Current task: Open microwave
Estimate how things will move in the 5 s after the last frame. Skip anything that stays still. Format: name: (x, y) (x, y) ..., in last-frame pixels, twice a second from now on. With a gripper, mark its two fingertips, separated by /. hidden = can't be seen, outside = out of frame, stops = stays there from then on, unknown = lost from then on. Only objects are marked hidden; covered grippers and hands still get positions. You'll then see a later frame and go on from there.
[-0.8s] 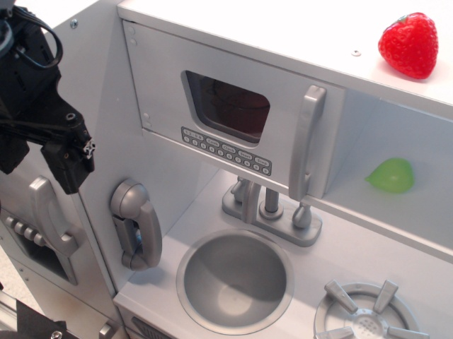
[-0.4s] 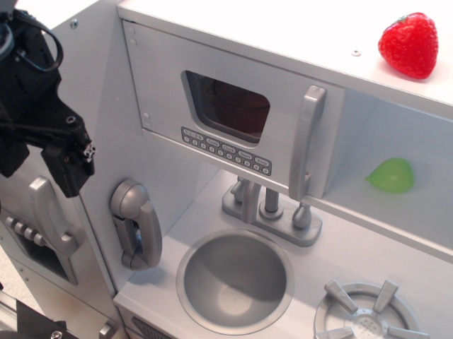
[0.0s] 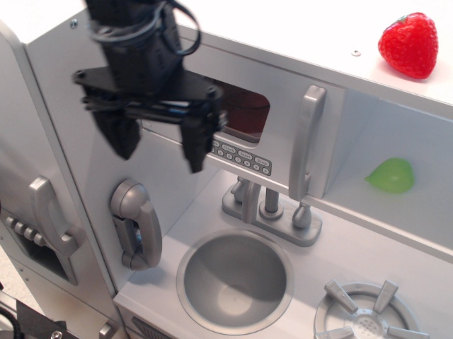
white microwave door with gray handle: (231, 109) (231, 109) (231, 109) (231, 109) (231, 109) (221, 121) (208, 132) (208, 132) (208, 132) (193, 139) (135, 146)
black robot gripper: (125, 158)/(196, 172) (208, 153)/(277, 168) (253, 150)/(319, 165) (275, 150)/(328, 165) (289, 146)/(313, 151) (259, 170)/(282, 177) (210, 226)/(248, 242) (309, 235)/(391, 263) (330, 192)/(411, 215) (275, 162)/(340, 184) (167, 183)/(222, 207)

